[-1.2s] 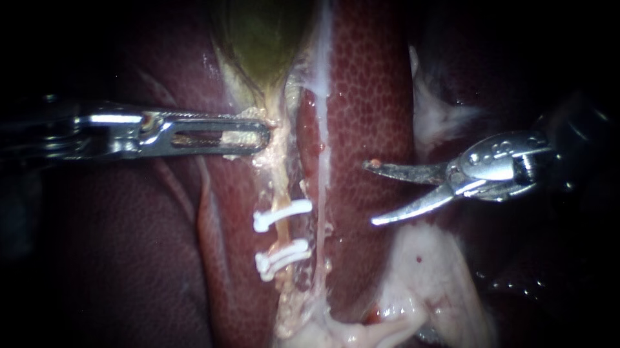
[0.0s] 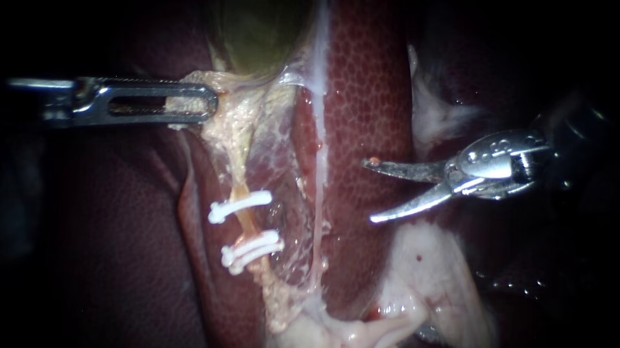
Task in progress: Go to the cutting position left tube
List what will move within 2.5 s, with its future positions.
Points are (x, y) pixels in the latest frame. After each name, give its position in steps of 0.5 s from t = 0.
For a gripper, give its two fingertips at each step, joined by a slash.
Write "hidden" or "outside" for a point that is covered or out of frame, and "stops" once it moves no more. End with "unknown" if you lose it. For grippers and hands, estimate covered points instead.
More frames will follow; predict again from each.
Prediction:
right gripper: (364, 163)/(371, 219) (324, 183)/(325, 235) (265, 205)/(264, 251) (252, 213)/(241, 255) (230, 216)/(219, 257) (209, 219)/(197, 258)

